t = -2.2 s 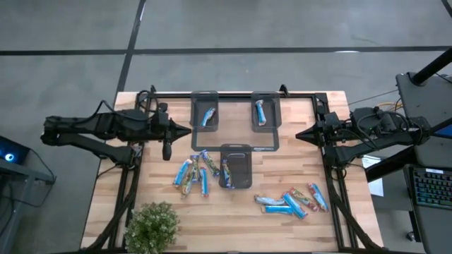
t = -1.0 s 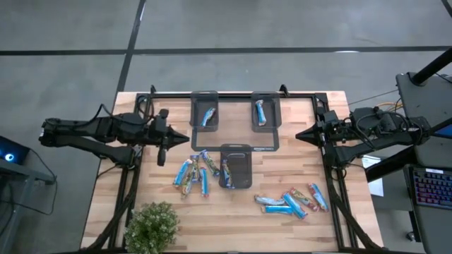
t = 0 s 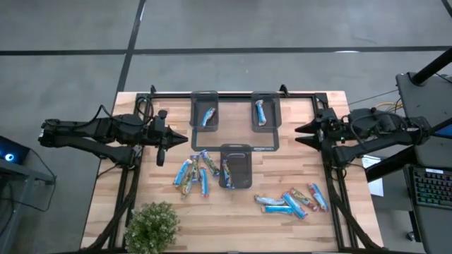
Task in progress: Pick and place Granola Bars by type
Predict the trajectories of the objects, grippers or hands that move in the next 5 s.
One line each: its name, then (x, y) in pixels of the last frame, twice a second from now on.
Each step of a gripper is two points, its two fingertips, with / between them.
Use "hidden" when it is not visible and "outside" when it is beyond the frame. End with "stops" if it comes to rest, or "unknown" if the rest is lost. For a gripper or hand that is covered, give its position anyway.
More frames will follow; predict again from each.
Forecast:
robot's left gripper: (188, 139)/(188, 139) (188, 138)/(188, 138) (188, 138)/(188, 138) (188, 138)/(188, 138) (186, 131)/(187, 133) (186, 121)/(188, 131) (188, 125)/(191, 137) (183, 133)/(188, 145) (180, 141)/(187, 152) (180, 151)/(191, 159) (180, 157)/(190, 164)
robot's right gripper: (295, 139)/(294, 131) (288, 151)/(288, 141) (289, 155)/(288, 145) (289, 150)/(289, 149) stops

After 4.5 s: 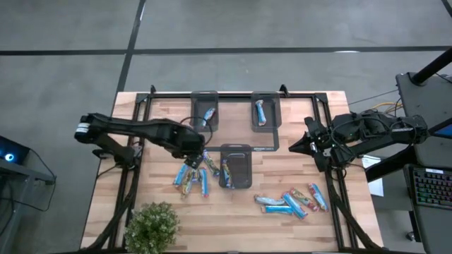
robot's left gripper: (180, 151)/(191, 159) (180, 157)/(190, 164) (177, 164)/(187, 170) (176, 166)/(186, 172) (178, 167)/(189, 172) (178, 167)/(189, 171) (178, 167)/(189, 171) (179, 167)/(189, 171) (178, 168)/(188, 171) (178, 169)/(186, 172) (180, 170)/(184, 172)

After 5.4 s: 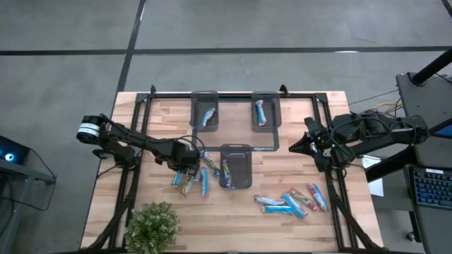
blue-wrapped granola bar: (180, 173) (180, 167) (186, 160) (209, 146) (223, 126) (237, 107) (252, 98) (258, 95) (261, 94) (260, 100) (260, 103)
robot's left gripper: (181, 171)/(183, 172) (183, 164)/(185, 164) (188, 157)/(190, 158) (213, 138)/(214, 138) (220, 110)/(221, 110) (239, 100)/(240, 100) (254, 92)/(255, 92) (259, 88)/(261, 88) (263, 88)/(264, 87) (263, 95)/(264, 95) (261, 99)/(262, 99)
robot's right gripper: (289, 150)/(289, 150) (289, 150)/(289, 150) (289, 150)/(289, 150) (289, 150)/(289, 150) (289, 149)/(289, 148) (288, 148)/(288, 148) (290, 147)/(290, 147) (300, 137)/(300, 137) stops

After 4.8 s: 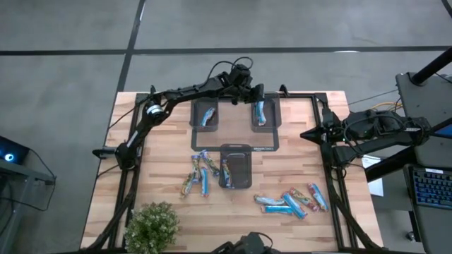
robot's left gripper: (261, 100)/(263, 99) (261, 100)/(263, 100) (259, 105)/(263, 104) (260, 105)/(264, 104) (264, 108)/(268, 107) (262, 104)/(262, 104) (241, 105)/(241, 105) (221, 113)/(221, 113) (210, 129)/(210, 129) (204, 143)/(204, 143) (202, 148)/(202, 148)
robot's right gripper: (300, 136)/(300, 136) (300, 136)/(300, 136) (300, 136)/(300, 136) (300, 136)/(300, 136) (300, 136)/(300, 136) (300, 136)/(300, 136) (298, 137)/(298, 137) (296, 136)/(296, 135) (290, 136)/(290, 135) (284, 140)/(284, 139) (280, 145)/(280, 145)

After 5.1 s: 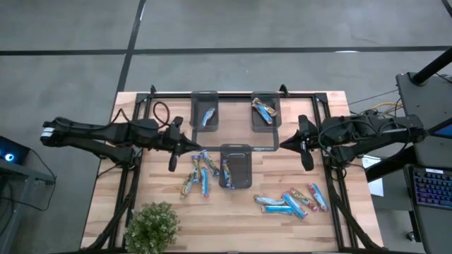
robot's left gripper: (200, 147)/(200, 147) (195, 145)/(195, 145) (196, 146)/(196, 146) (196, 143)/(196, 143) (196, 139)/(196, 139) (195, 135)/(196, 139) (196, 140)/(196, 140) (190, 133)/(190, 135) (191, 137)/(193, 144) (194, 144)/(195, 152) (194, 143)/(193, 152)

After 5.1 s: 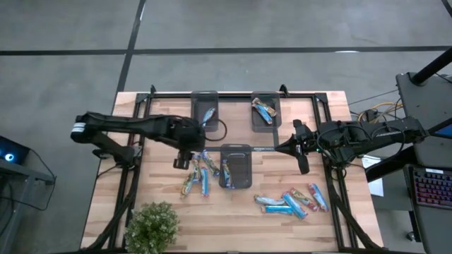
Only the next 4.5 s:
robot's left gripper: (195, 144)/(193, 153) (193, 146)/(199, 152) (191, 148)/(199, 152) (194, 152)/(196, 155) (194, 151)/(194, 151) (189, 150)/(189, 150) stops
robot's right gripper: (275, 149)/(275, 149) (275, 149)/(275, 149) (275, 149)/(275, 149) (276, 152)/(276, 152) (278, 151)/(278, 151) (282, 153)/(282, 153) (287, 165)/(287, 164) (280, 175)/(282, 166) (276, 180)/(278, 170) (273, 195)/(274, 184)

